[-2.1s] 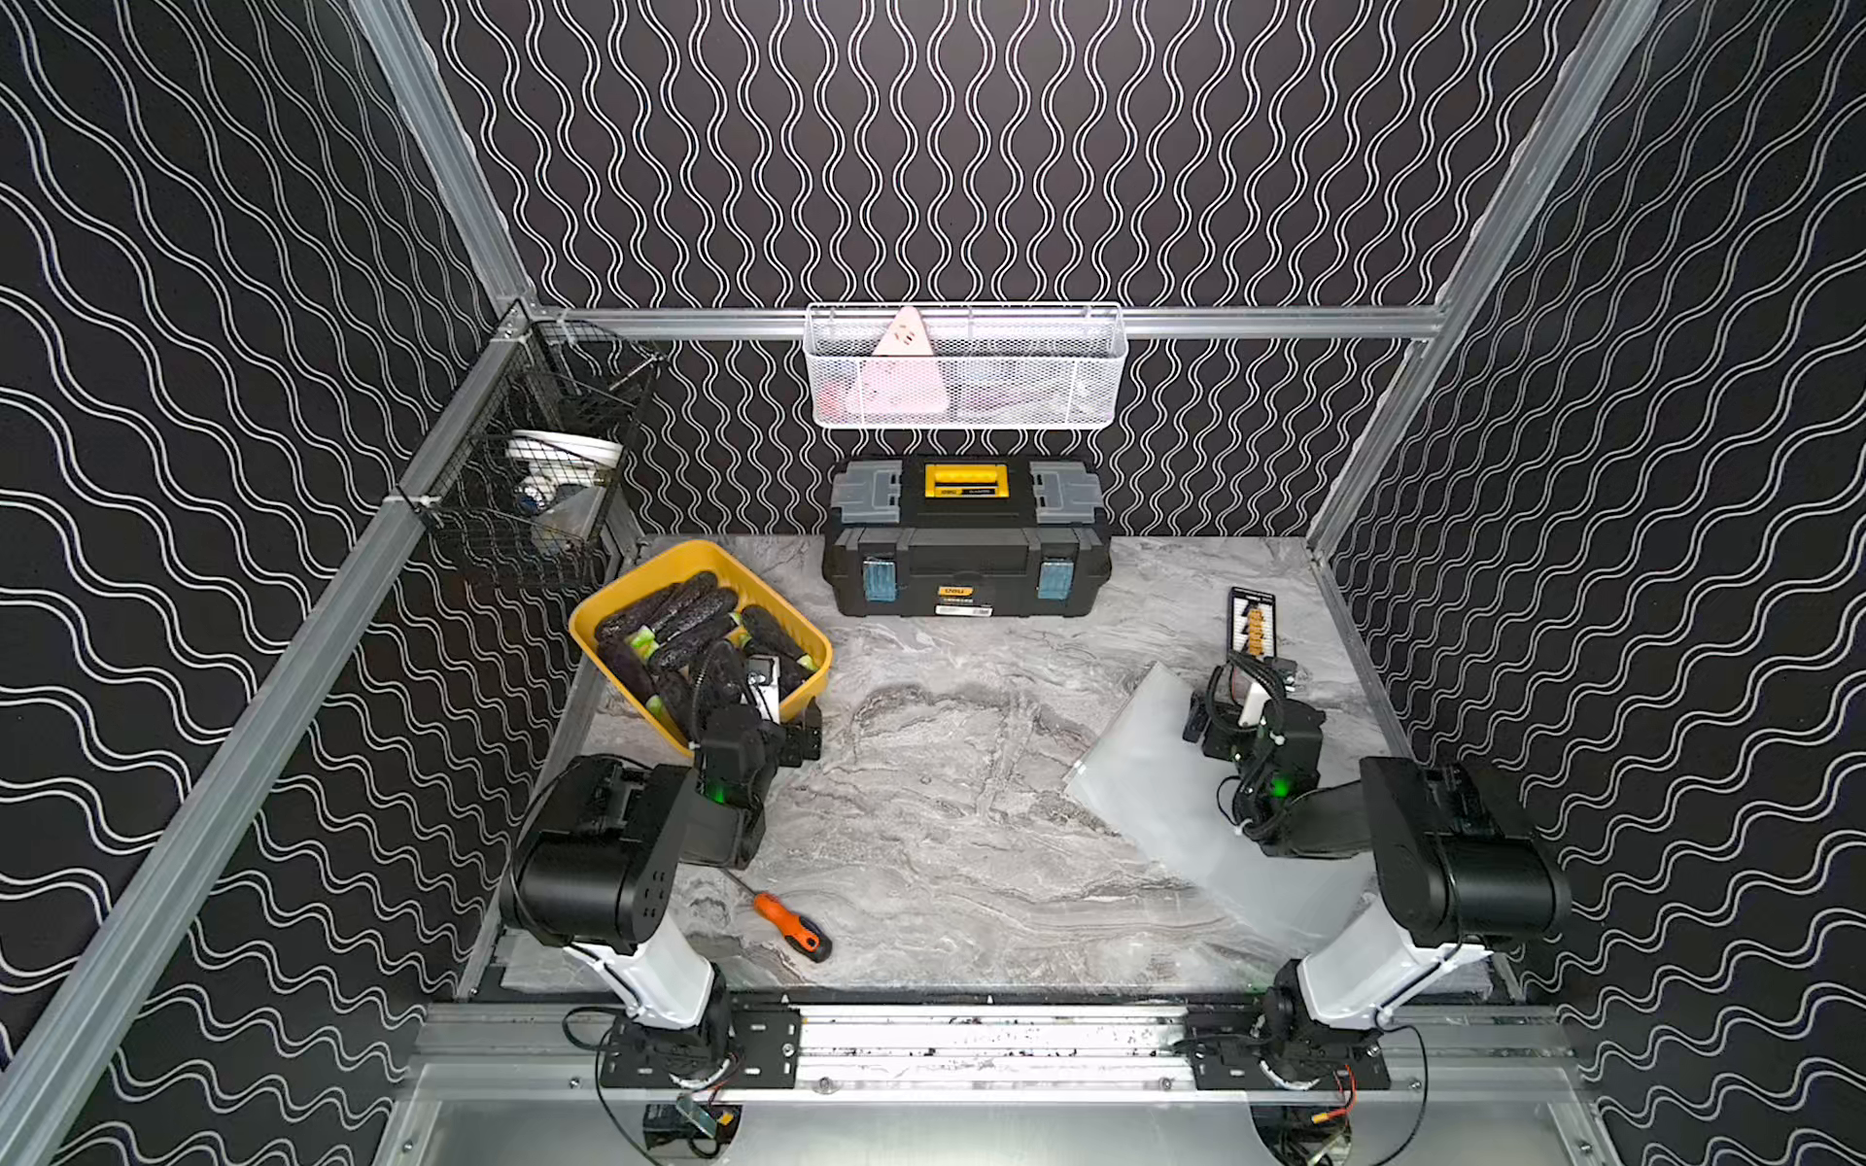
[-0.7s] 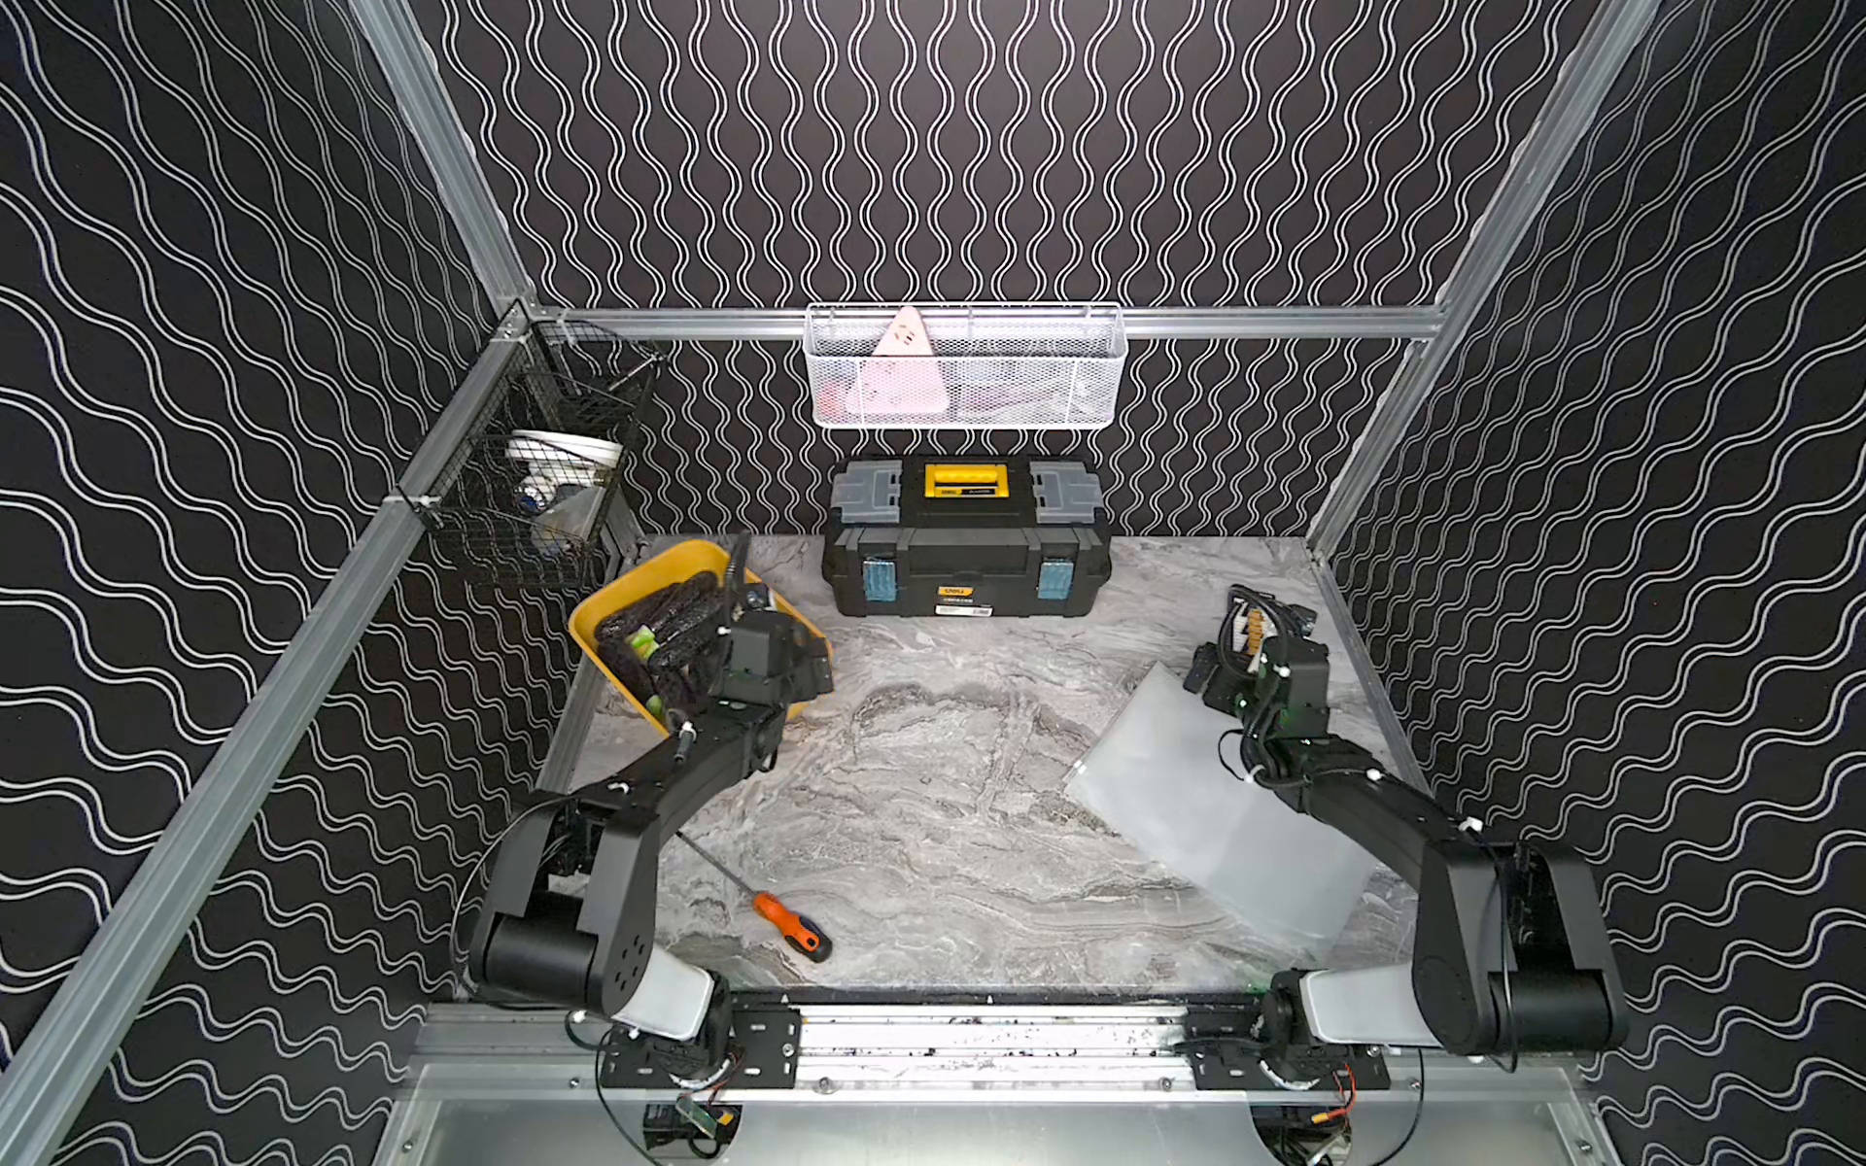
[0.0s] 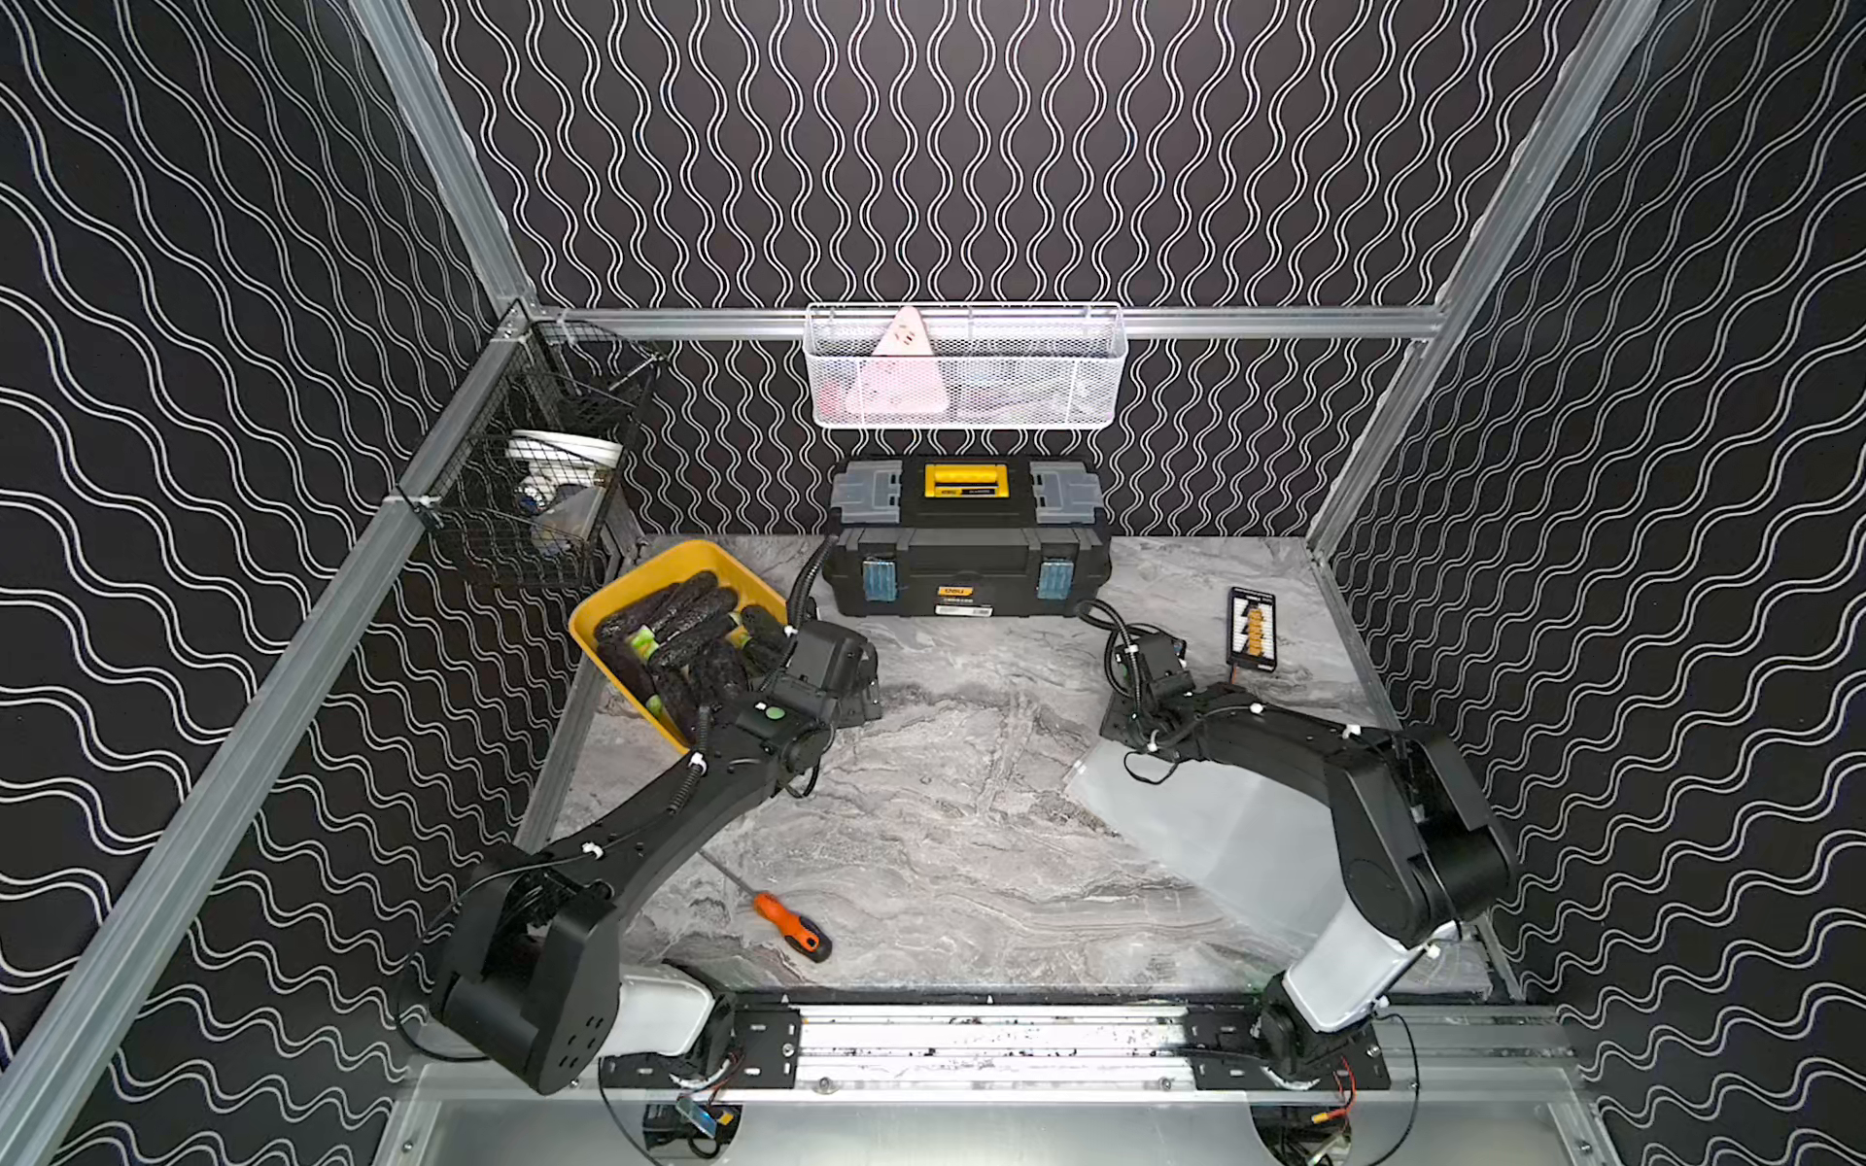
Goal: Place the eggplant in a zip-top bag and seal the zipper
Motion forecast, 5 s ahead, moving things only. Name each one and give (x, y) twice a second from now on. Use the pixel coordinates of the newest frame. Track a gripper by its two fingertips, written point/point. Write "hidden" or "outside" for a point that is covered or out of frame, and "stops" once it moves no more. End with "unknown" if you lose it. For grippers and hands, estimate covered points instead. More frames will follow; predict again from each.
translucent zip-top bag: (1201, 793) (1201, 793) (1201, 793) (1148, 793) (1101, 791) (1095, 784) (1090, 775) (1088, 761) stops
robot's left gripper: (787, 689)/(861, 679) (787, 691)/(861, 681) (819, 696)/(888, 690) (922, 778)/(979, 786) (926, 788)/(977, 790) (918, 781)/(958, 780) (913, 752)/(952, 750) (846, 714)/(896, 700) (707, 708)/(749, 685) (710, 699)/(743, 681) (718, 690)/(744, 676)
robot's right gripper: (1113, 719)/(1150, 733) (1126, 737)/(1141, 743) (1113, 715)/(1114, 715) (991, 753)/(991, 753) (979, 769)/(980, 769) (977, 768)/(978, 768) (991, 721)/(992, 721) (974, 729)/(974, 729) (965, 736)/(966, 736) stops

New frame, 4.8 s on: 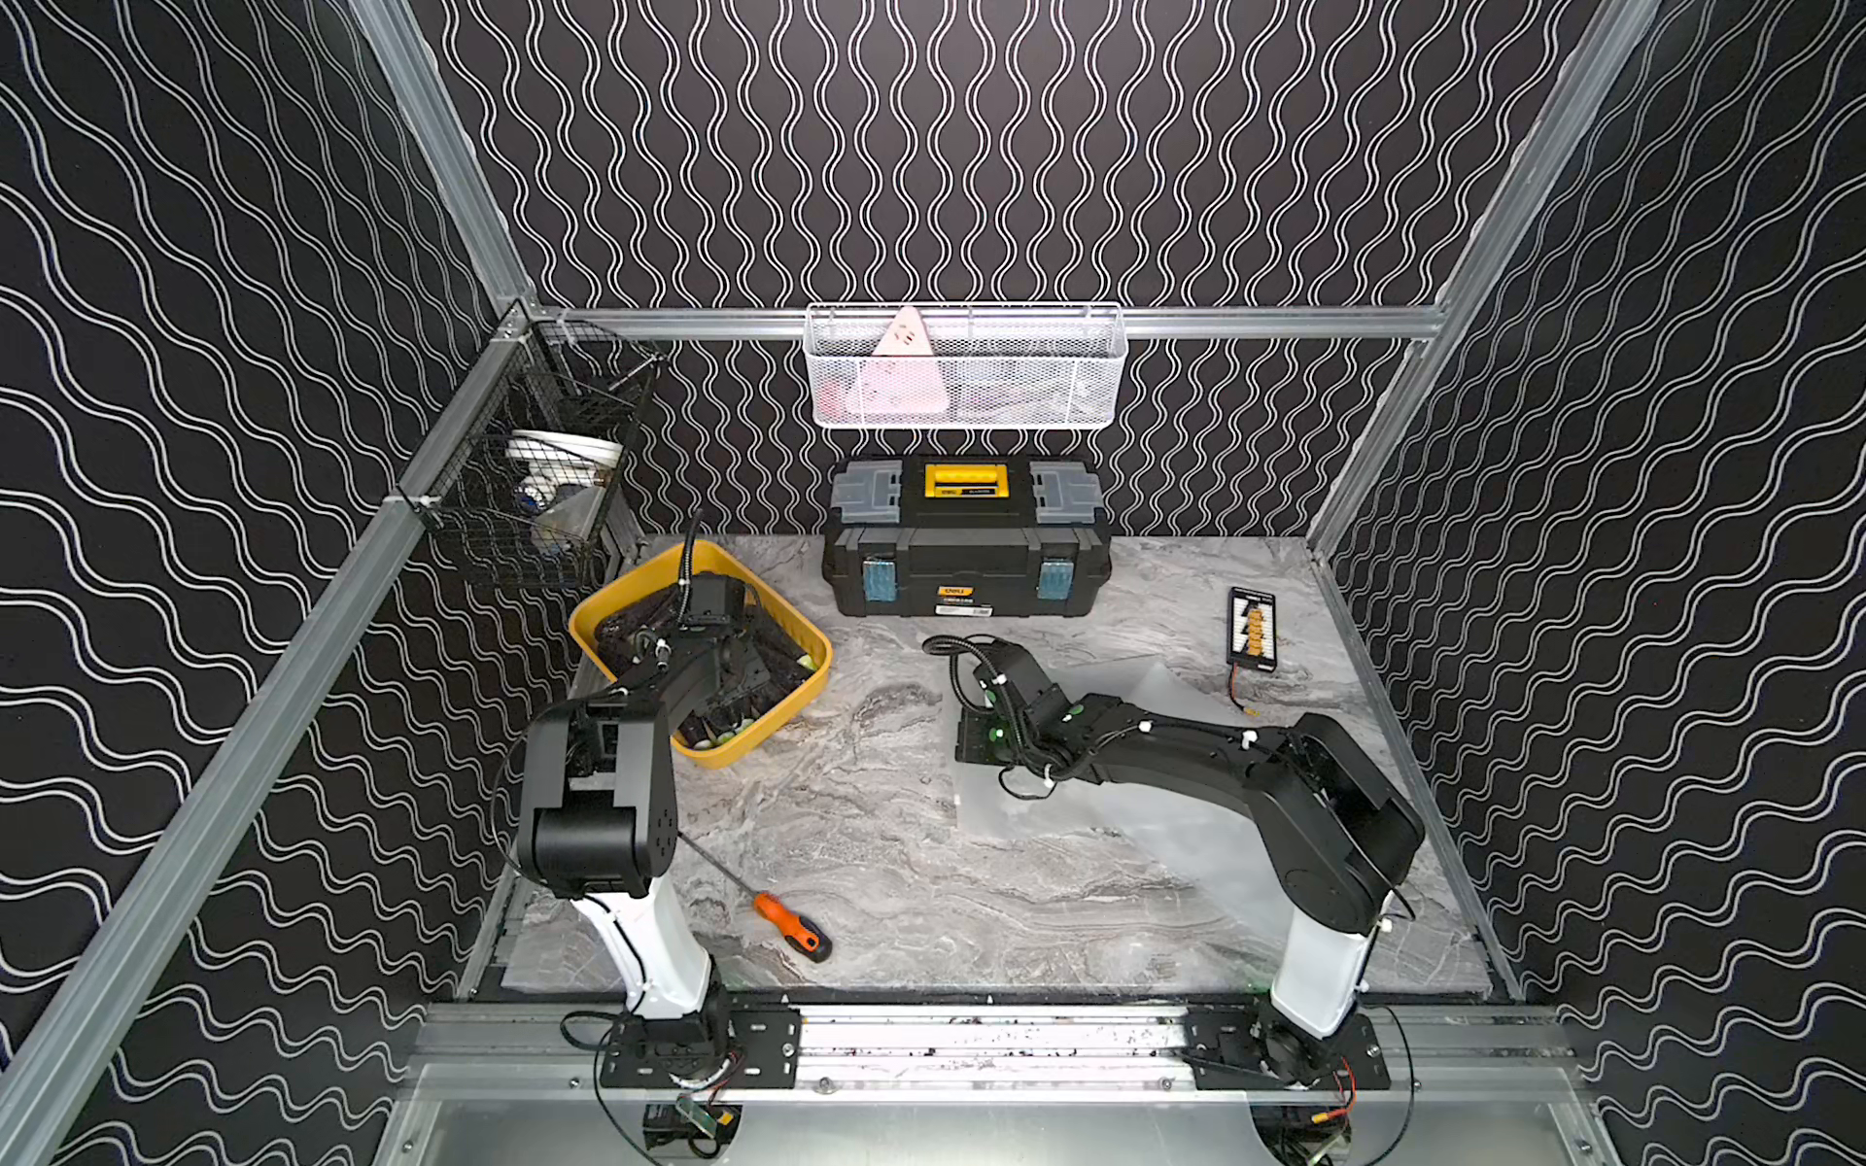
purple eggplant 1: (732, 682) (732, 682) (732, 682) (732, 680) (730, 670) (781, 663) (908, 702) (917, 697) (924, 694) (927, 710) (938, 709)
robot's left gripper: (716, 693)/(745, 677) (716, 674)/(738, 663) (704, 658)/(747, 637) (708, 672)/(743, 655) (712, 660)/(735, 649) (773, 630)/(798, 618) (904, 676)/(928, 666) (904, 683)/(926, 672) (904, 660)/(927, 649) (905, 677)/(927, 666) (922, 689)/(942, 678)

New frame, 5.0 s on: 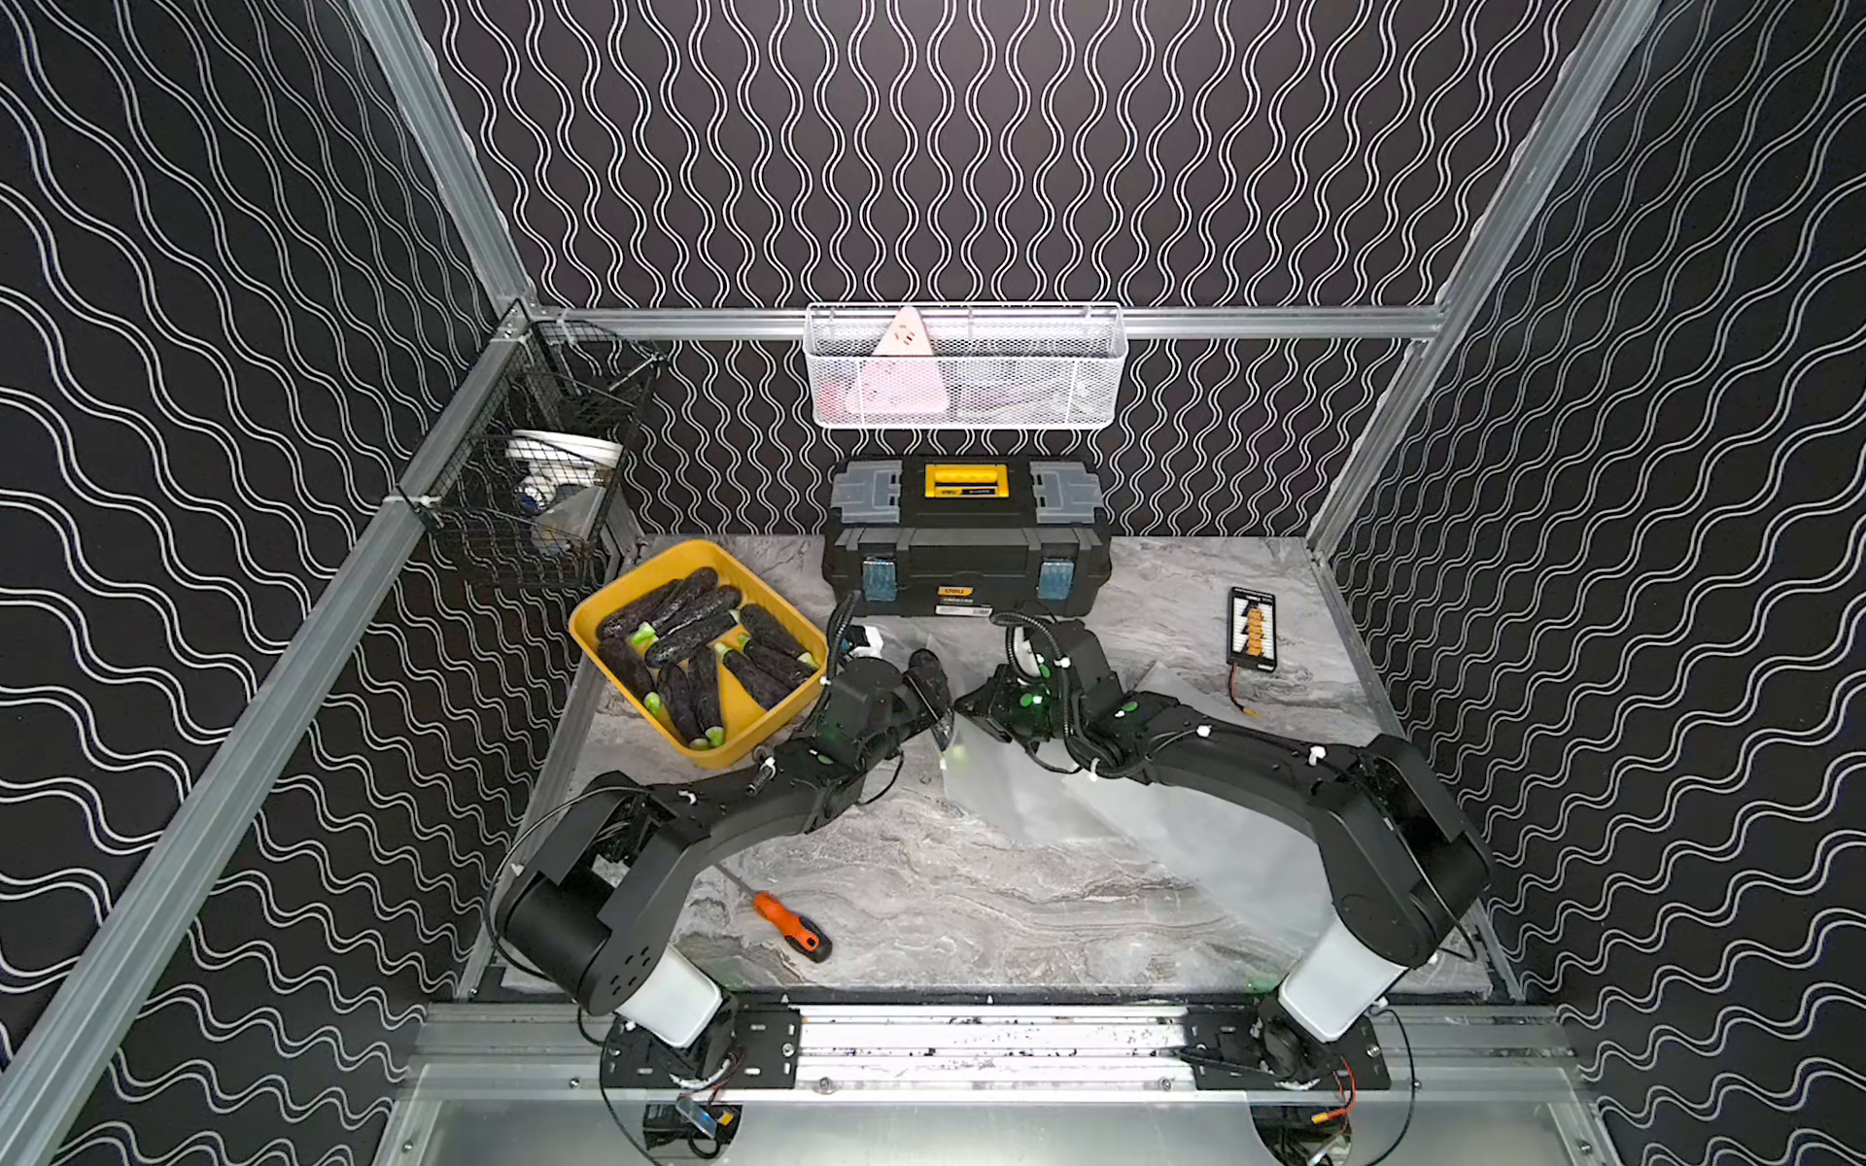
translucent zip-top bag: (1073, 755) (1078, 749) (1072, 746) (1058, 746) (1056, 746) (1054, 746) stops
purple eggplant 1: (939, 708) (987, 728) (1014, 758) (1009, 761) (1007, 761) (1004, 759) stops
purple eggplant 2: (752, 679) (752, 679) (752, 679) (752, 679) (752, 679) (750, 677) (805, 683) (890, 692) (907, 690) (921, 694) (937, 696)
robot's left gripper: (924, 690)/(944, 678) (947, 700)/(982, 680) (878, 651)/(919, 630) (731, 688)/(769, 658) (739, 695)/(771, 669) (743, 693)/(762, 676) (744, 640)/(766, 623) (883, 678)/(908, 667) (885, 680)/(911, 669) (903, 684)/(933, 674) (911, 685)/(947, 668)

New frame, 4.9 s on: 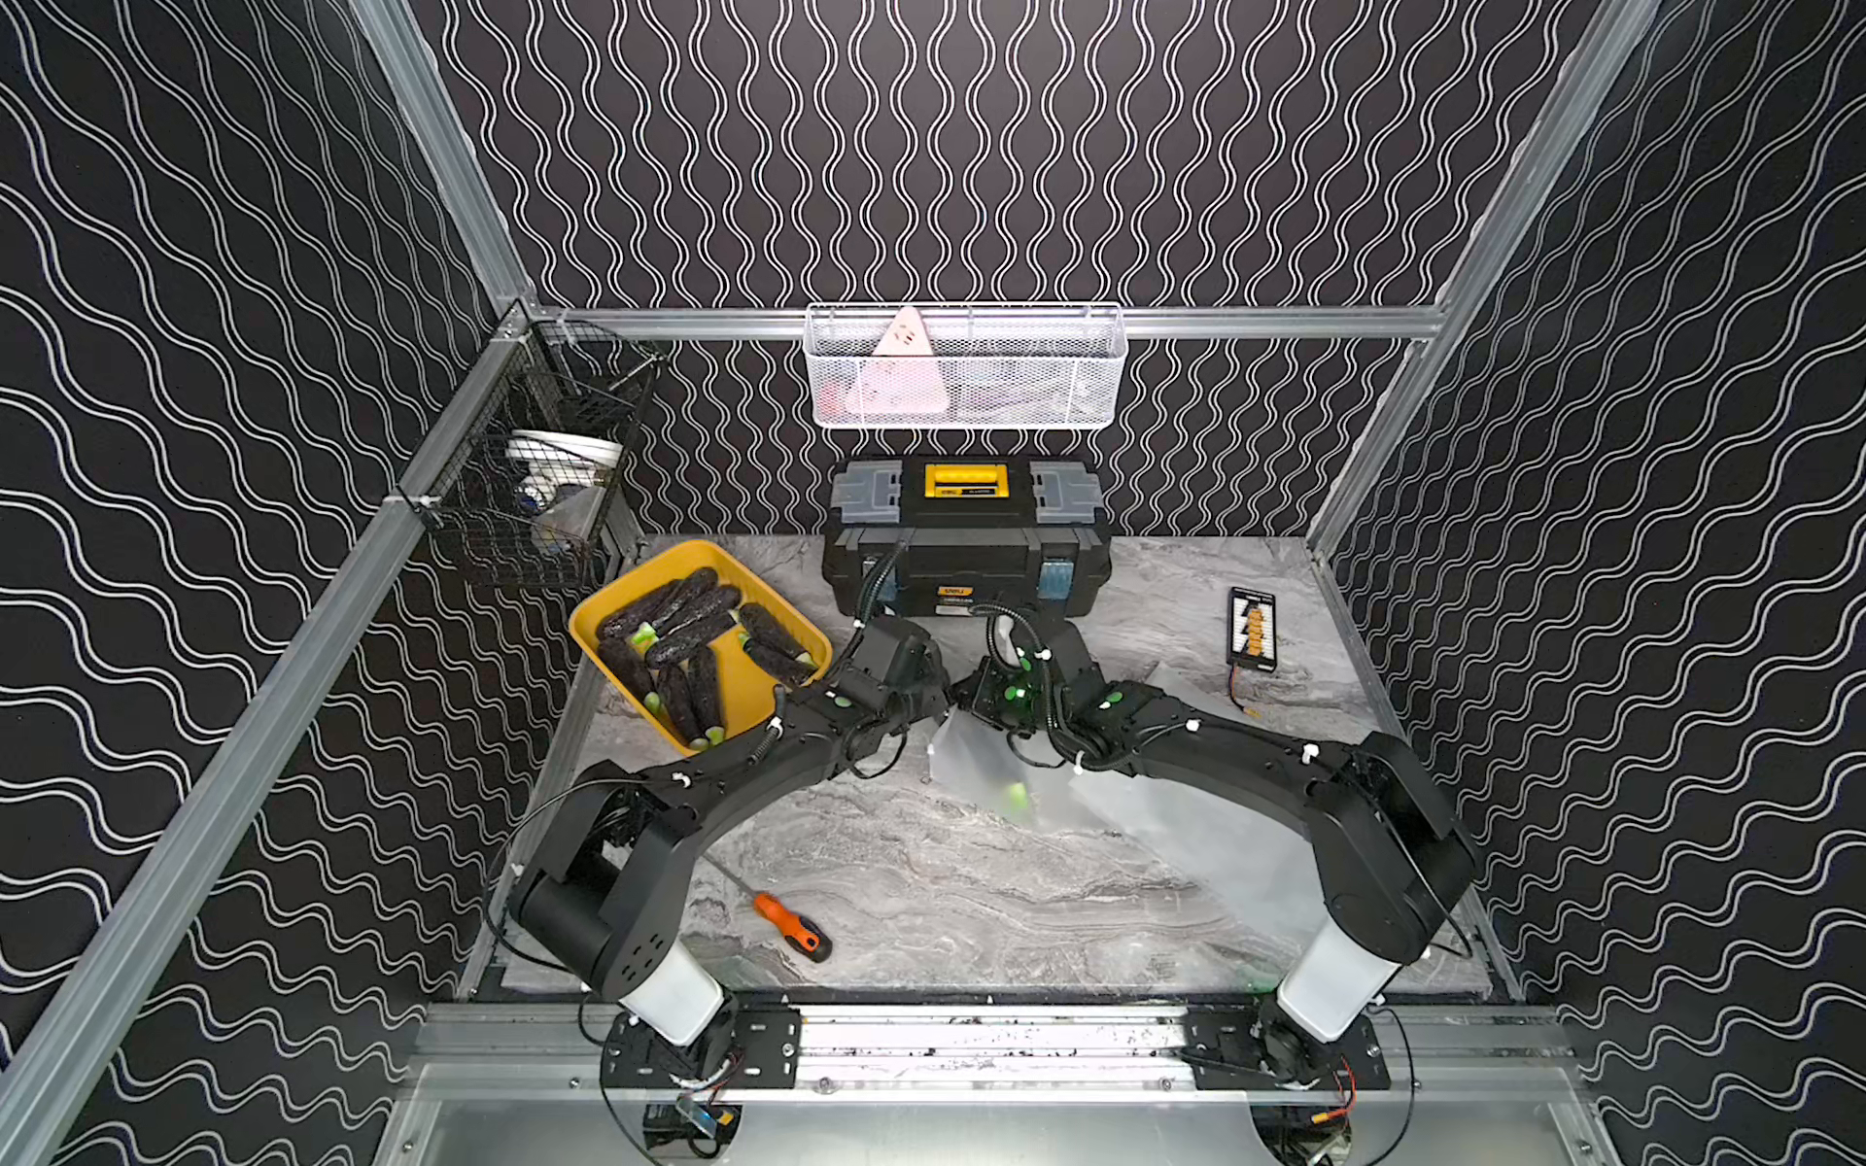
purple eggplant 2: (936, 697) (938, 694) (948, 694) (967, 726) stops
purple eggplant 3: (773, 665) (773, 665) (773, 665) hidden hidden (773, 665) (769, 665) (769, 644) (851, 647) (915, 673) (930, 685)
robot's left gripper: (914, 692)/(950, 678) (892, 671)/(914, 661) (892, 694)/(926, 680) (900, 674)/(940, 658) (767, 648)/(802, 626) (752, 680)/(786, 653) (761, 677)/(786, 656) (750, 645)/(772, 627) (840, 640)/(866, 625) (899, 663)/(926, 651) (911, 675)/(944, 662)

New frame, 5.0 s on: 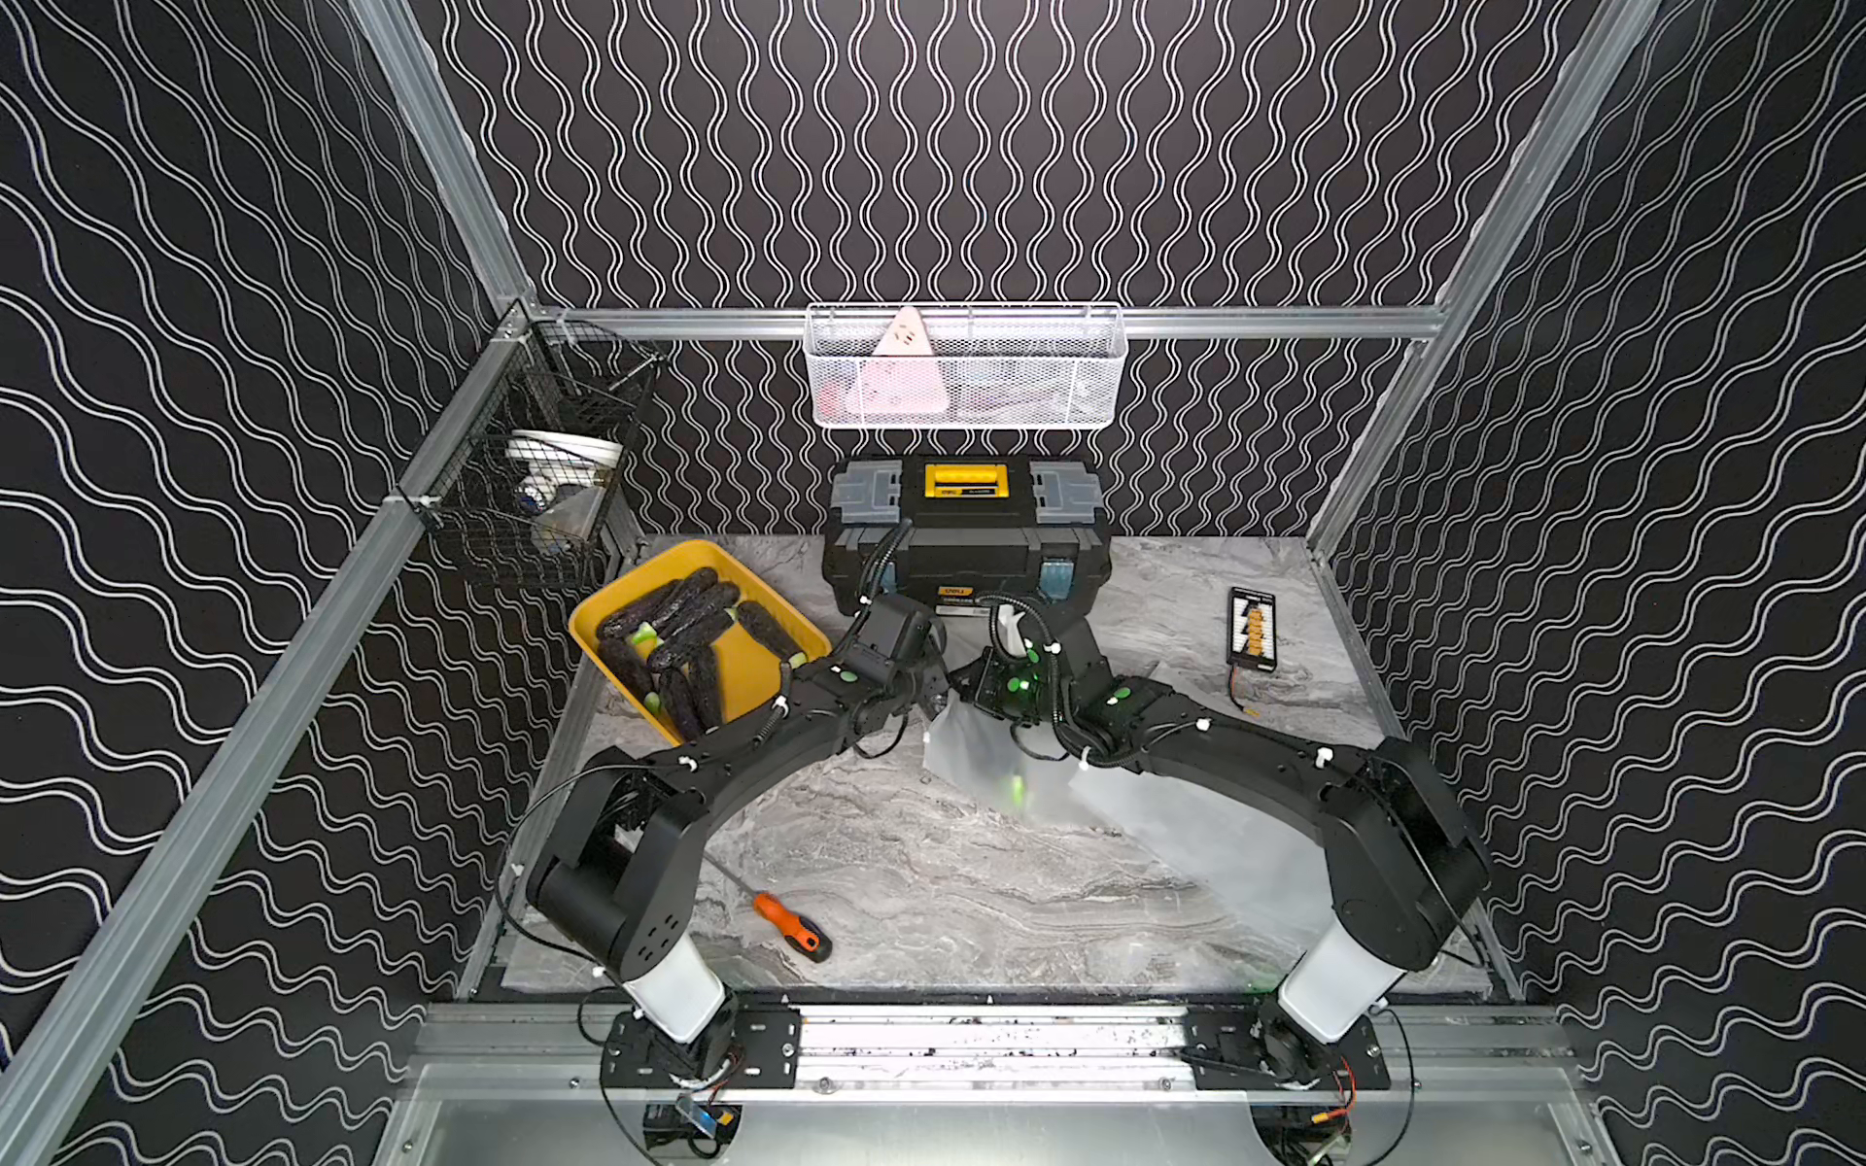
purple eggplant 1: (994, 746) (1000, 746) (996, 749) (993, 751) (1008, 754) (1035, 758) (1062, 762) (1095, 772) stops
purple eggplant 2: (971, 740) (977, 740) (972, 742) (967, 743) (981, 744) (1009, 746) (1036, 748) (1069, 764) stops
purple eggplant 3: (930, 685) (936, 688) (938, 676) (941, 664) (959, 670) (987, 688) (1015, 707) (1048, 736) stops
robot's left gripper: (911, 675)/(944, 662) (890, 658)/(929, 637) (876, 695)/(910, 679) (884, 691)/(924, 672) (910, 629)/(933, 619) (936, 589)/(954, 583) (978, 613)/(994, 606) (880, 676)/(921, 661) (751, 673)/(794, 649) (749, 667)/(785, 639) (759, 647)/(782, 628)
robot's right gripper: (949, 678)/(949, 678) (956, 681)/(956, 681) (956, 679)/(957, 680) (947, 683)/(947, 683) (958, 626)/(958, 626) (997, 591)/(997, 591) (1010, 568)/(1010, 568) (962, 671)/(962, 671) (941, 671)/(941, 671) (926, 676)/(927, 676) (920, 679)/(921, 679)

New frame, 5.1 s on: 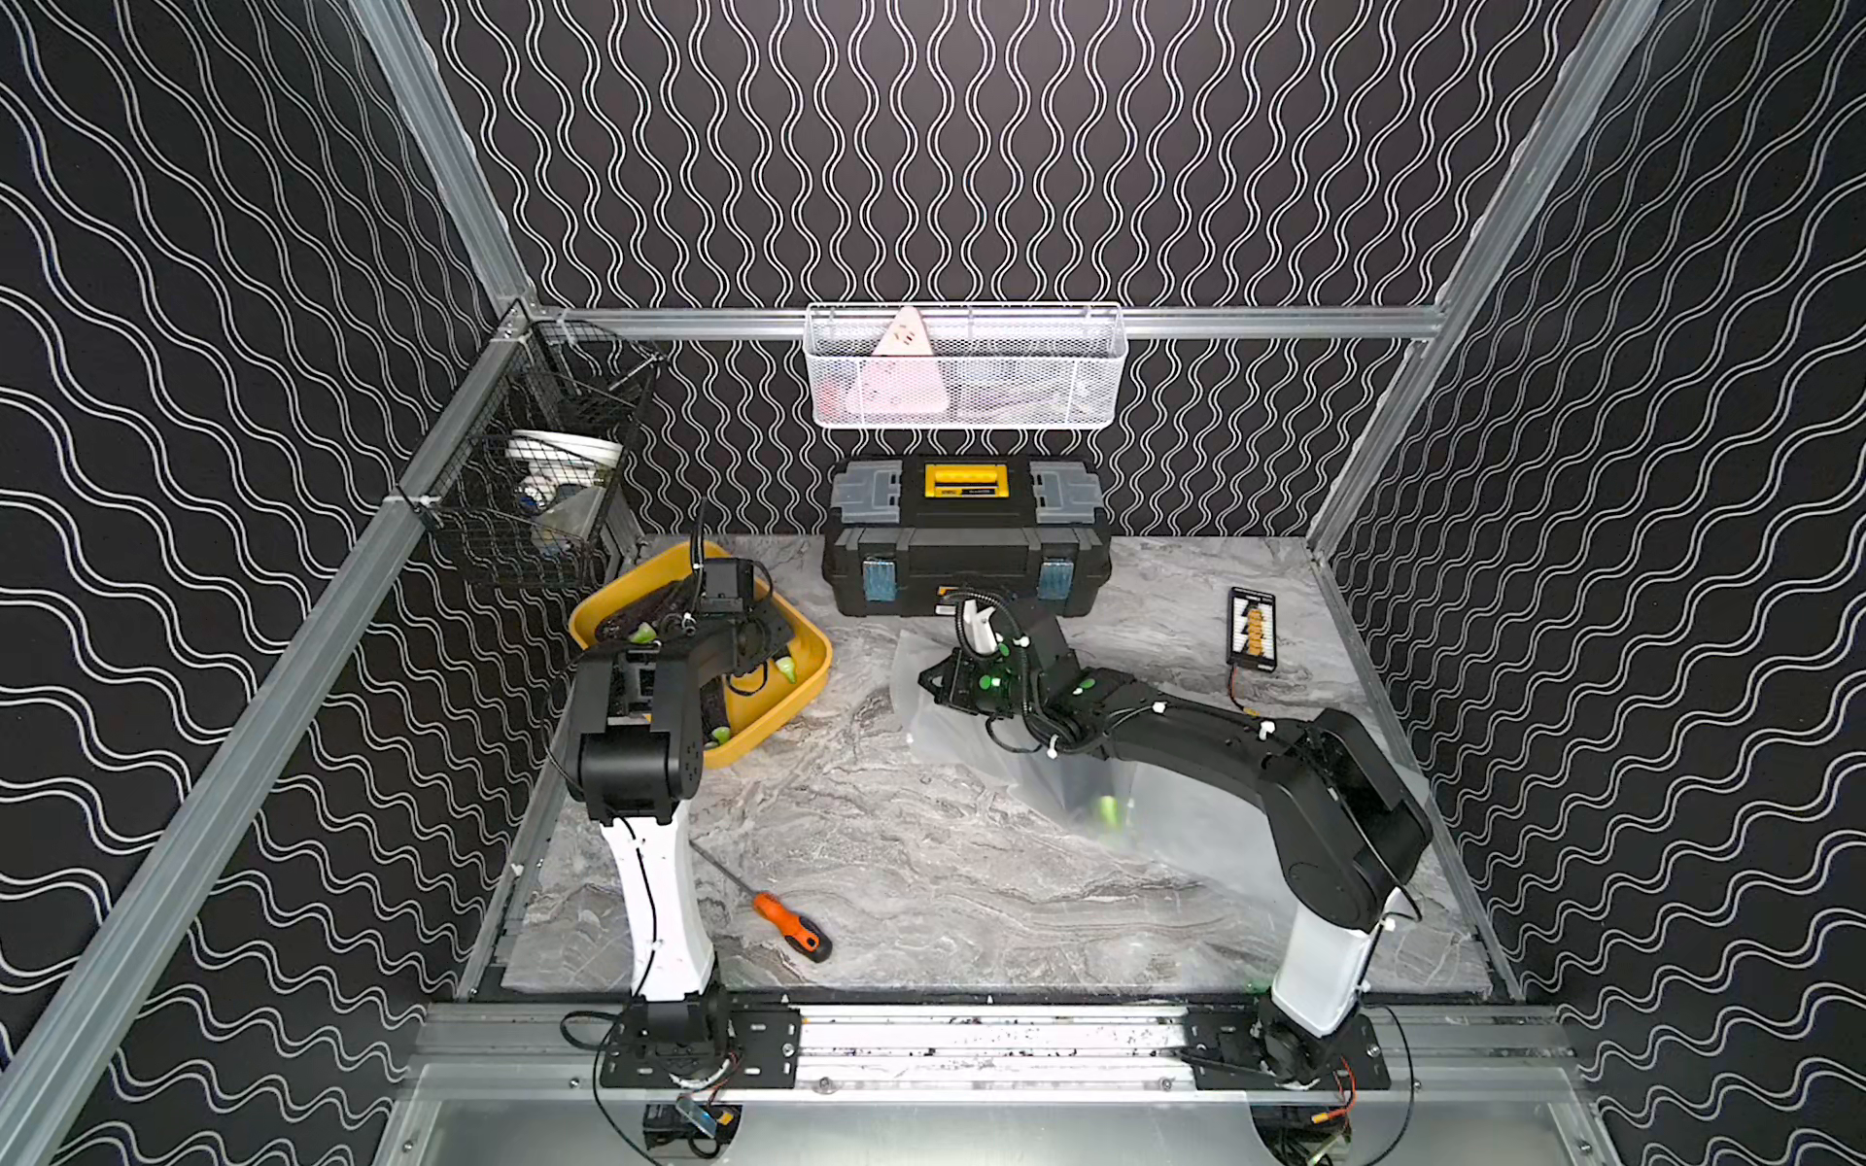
translucent zip-top bag: (1023, 735) (1023, 733) (1022, 730) (1015, 729) (1004, 728) (1003, 725) (1007, 720) (1008, 701) (1009, 686) stops
purple eggplant 1: (1088, 772) (1086, 772) (1084, 772) (1074, 771) (1055, 770) (1050, 772) (1054, 775) (1047, 767) (1040, 756) stops
purple eggplant 2: (1061, 767) (1059, 767) (1057, 767) (1047, 765) (1030, 764) (1027, 766) (1031, 768) (1022, 758) (1016, 747) stops
purple eggplant 3: (1038, 746) (1036, 746) (1034, 746) (1025, 747) (1011, 749) (1009, 751) (1013, 754) (1006, 745) (1001, 735) stops
purple eggplant 4: (767, 635) (759, 617) (790, 614) (858, 635) (883, 645) (896, 645) (937, 678) (979, 707) (992, 707) stops
robot's left gripper: (761, 646)/(780, 630) (753, 630)/(770, 616) (789, 605)/(807, 591) (854, 621)/(873, 608) (873, 637)/(893, 626) (890, 646)/(913, 629) (910, 645)/(940, 622) (878, 625)/(909, 602) (907, 654)/(935, 647) (932, 661)/(933, 660) (941, 591)/(943, 591)
robot's right gripper: (920, 679)/(921, 679) (924, 675)/(924, 675) (928, 667)/(929, 667) (923, 669)/(923, 669) (904, 653)/(904, 654) (910, 650)/(911, 650) (932, 640)/(932, 640) (944, 615)/(944, 616) (963, 582)/(963, 582) (968, 582)/(969, 582) (986, 565)/(998, 571)

